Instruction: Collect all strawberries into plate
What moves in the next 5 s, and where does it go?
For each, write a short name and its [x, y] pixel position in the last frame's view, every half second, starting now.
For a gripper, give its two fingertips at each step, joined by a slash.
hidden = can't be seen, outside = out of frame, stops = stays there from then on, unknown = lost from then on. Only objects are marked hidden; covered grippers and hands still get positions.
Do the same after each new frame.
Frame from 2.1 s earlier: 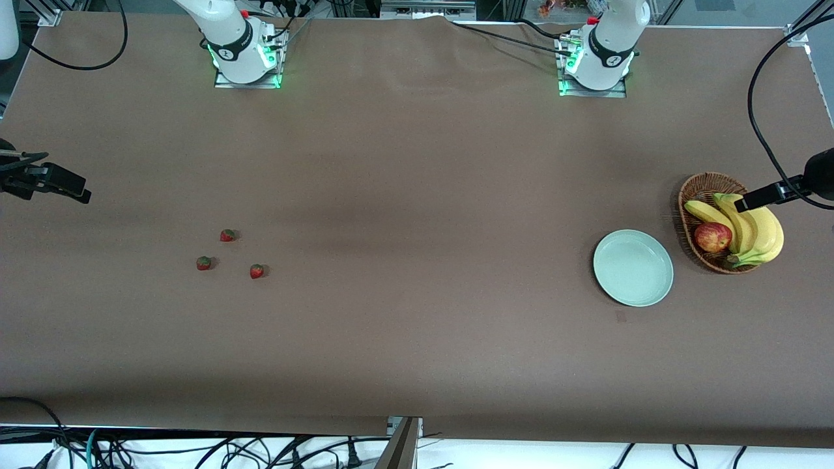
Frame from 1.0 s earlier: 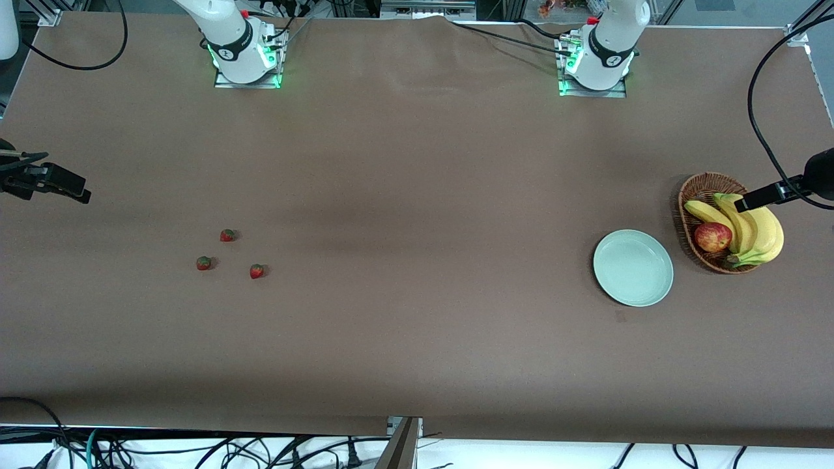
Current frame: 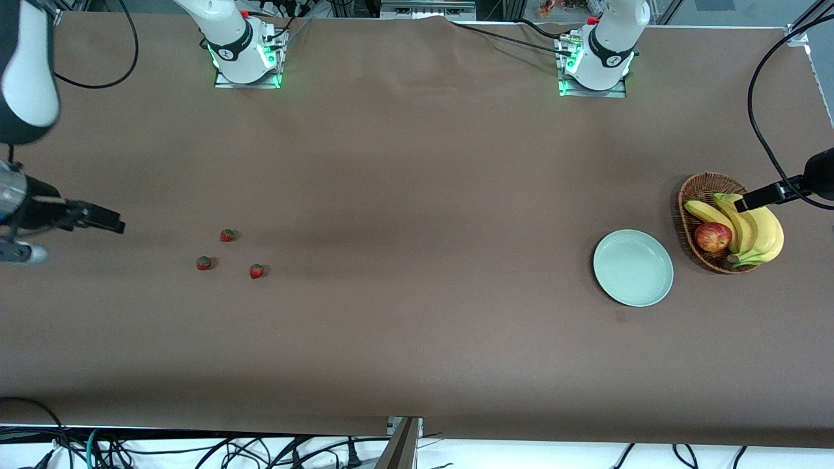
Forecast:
red strawberry: [258, 271] [258, 271] hidden [258, 271] [258, 271] [258, 271] [261, 271] [317, 273] [381, 254] [438, 236] [466, 226]
robot's left gripper: [737, 206]/[779, 195] [736, 207]/[778, 195] [735, 208]/[776, 196] [734, 208]/[776, 197] [718, 210]/[761, 201] [705, 211]/[746, 201] [702, 210]/[743, 201] [702, 210]/[743, 201] [697, 204]/[738, 195] [666, 202]/[707, 196] [647, 214]/[686, 208]
robot's right gripper: [75, 226]/[120, 228] [166, 277]/[206, 274] [218, 287]/[255, 283] [225, 275]/[260, 271] [232, 271]/[266, 269] [239, 271]/[264, 269] [254, 272]/[265, 272] [308, 272]/[320, 274] [373, 260]/[383, 263] [438, 234]/[449, 236] [457, 222]/[468, 224]

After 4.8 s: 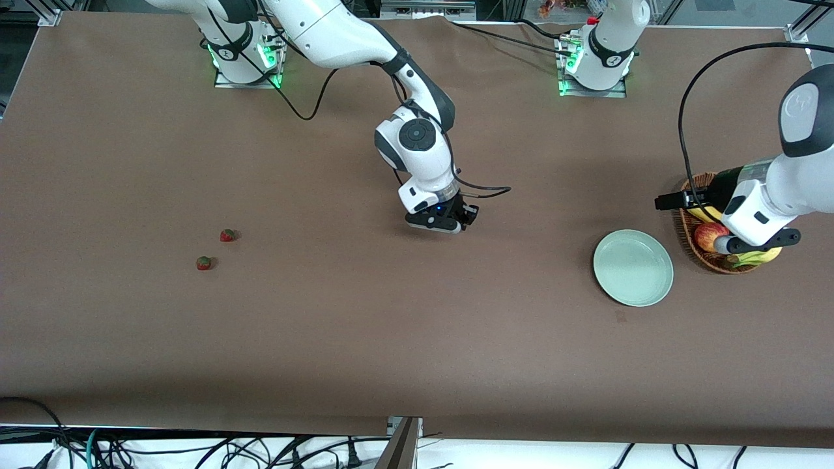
red strawberry: [205, 263] [205, 263] hidden hidden hidden [205, 263] [205, 263] [205, 263] [205, 265] [235, 272] [312, 270]
robot's left gripper: [657, 204]/[698, 198] [625, 223]/[663, 219] [578, 230]/[615, 227] [488, 246]/[522, 240] [437, 235]/[467, 230] [444, 227]/[468, 225] [450, 225]/[474, 223] [461, 225]/[472, 223] [482, 237]/[494, 234] [539, 236]/[552, 235] [574, 236]/[587, 238]
robot's right gripper: [453, 226]/[464, 227] [451, 224]/[471, 227] [373, 264]/[407, 271] [290, 290]/[326, 296] [219, 288]/[256, 290] [165, 274]/[201, 276] [178, 266]/[212, 266] [188, 266]/[216, 265] [198, 266]/[209, 266] [218, 282]/[230, 281] [297, 274]/[309, 275]

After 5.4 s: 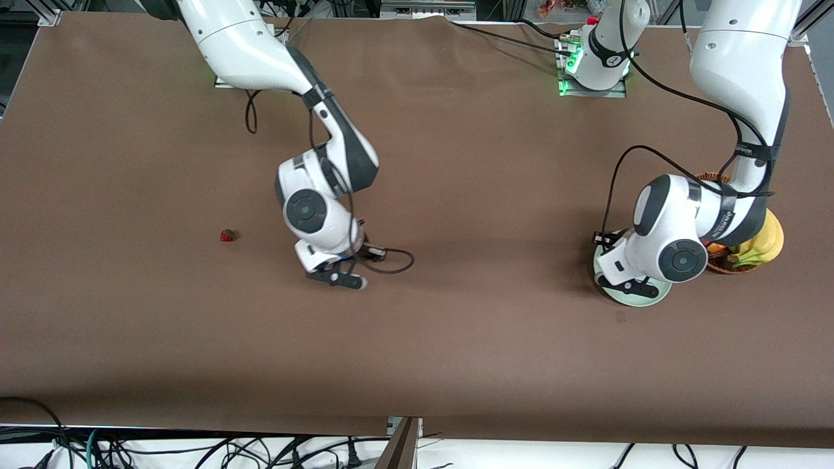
red strawberry: [375, 257] [421, 243] [466, 229] [474, 231] [474, 232] hidden hidden hidden hidden [583, 257] [633, 257]
red strawberry: [228, 236] [228, 236] [228, 236] [228, 236] [228, 236] hidden hidden [228, 236] [228, 236] [228, 236] [246, 242]
robot's left gripper: [605, 239]/[618, 242] [597, 241]/[614, 246] [590, 241]/[625, 250] [565, 238]/[599, 242] [544, 237]/[579, 238] [488, 237]/[522, 236] [461, 227]/[484, 225] [466, 227]/[476, 226] [497, 235]/[507, 233] [580, 254]/[591, 254] [642, 248]/[652, 251]
robot's right gripper: [362, 256]/[374, 259] [428, 241]/[439, 242] [461, 229]/[472, 229] [457, 231]/[484, 232] [378, 261]/[412, 267] [280, 273]/[313, 282] [215, 267]/[249, 275] [198, 244]/[231, 247] [208, 234]/[240, 236] [218, 233]/[237, 234] [231, 243]/[243, 243]

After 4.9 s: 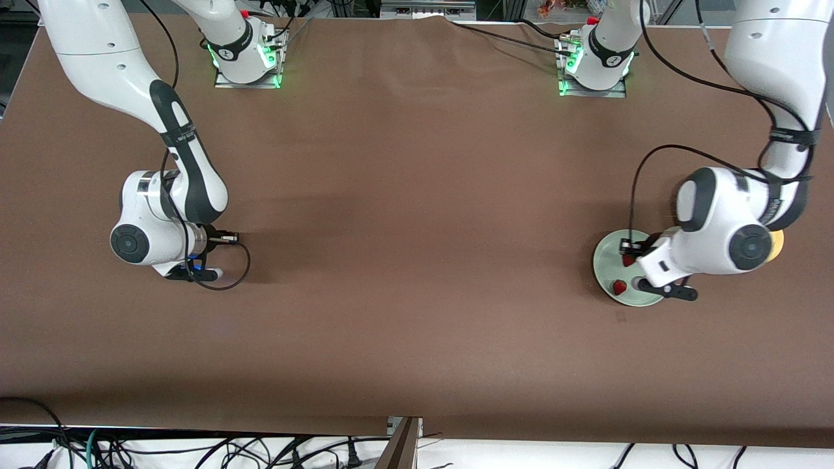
red strawberry: [628, 259] [646, 253] [639, 245] [651, 259] stops
red strawberry: [228, 236] [291, 258] [383, 266] [439, 256] [464, 244] stops
robot's left gripper: [624, 250]/[635, 252] [644, 244]/[654, 247] [634, 241]/[656, 248] [628, 234]/[661, 242] [568, 242]/[603, 243] [555, 246]/[589, 244] [525, 249]/[558, 244] [524, 249]/[557, 244] [500, 260]/[530, 253] stops
robot's right gripper: [223, 236]/[234, 237] [283, 255]/[294, 257] [375, 262]/[385, 267] [440, 255]/[450, 260] [468, 238]/[480, 242] [446, 250]/[475, 261] [340, 276]/[372, 285] [193, 264]/[232, 262] [100, 234]/[145, 232] [58, 194]/[111, 192] [55, 173]/[108, 171]

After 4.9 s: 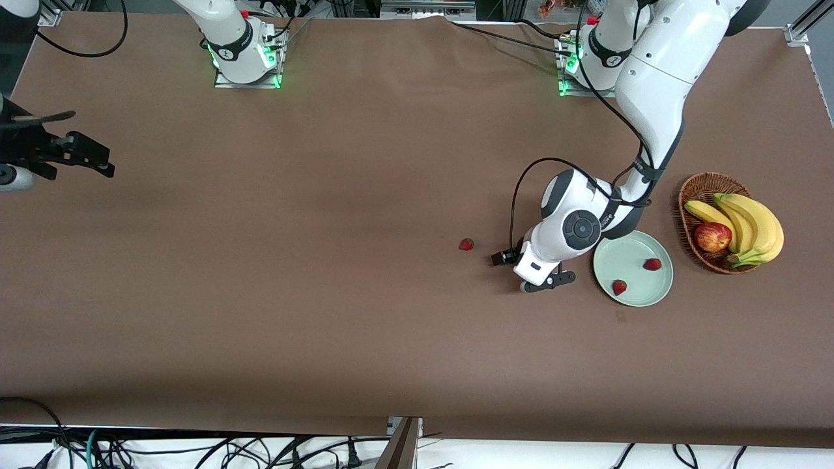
robot's left gripper: [499, 261]/[529, 254] [497, 262]/[527, 254] [497, 262]/[527, 254] [497, 262]/[527, 254] [497, 262]/[527, 254] [497, 262]/[527, 254] [497, 262]/[527, 254] [497, 264]/[528, 256] [482, 259]/[512, 251] [469, 251]/[500, 243] [462, 242]/[483, 237]
robot's right gripper: [58, 176]/[110, 173] [60, 161]/[113, 159] [77, 157]/[129, 157] stops

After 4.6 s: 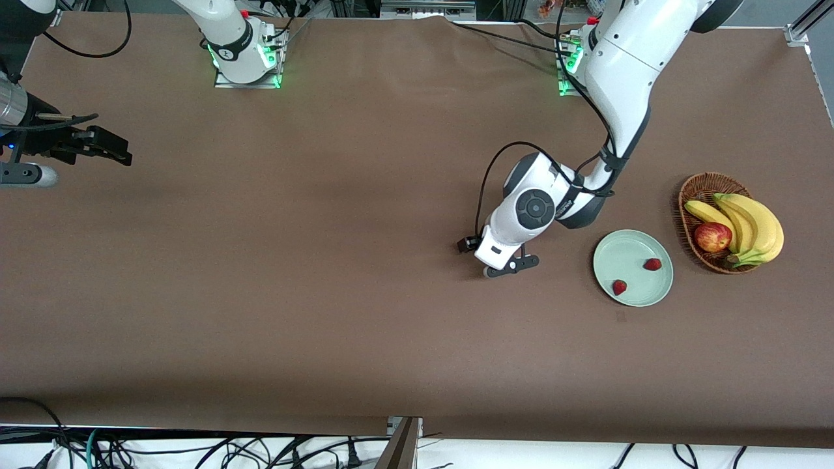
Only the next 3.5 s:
red strawberry: [467, 244] hidden hidden hidden [642, 261] [637, 265] [630, 270] [624, 274]
robot's left gripper: [466, 248]/[497, 240] [463, 242]/[478, 238] [489, 246]/[500, 243] [580, 248]/[592, 247] [640, 254]/[651, 257] [630, 253]/[655, 259] [667, 225]/[708, 233] [696, 176]/[745, 181]

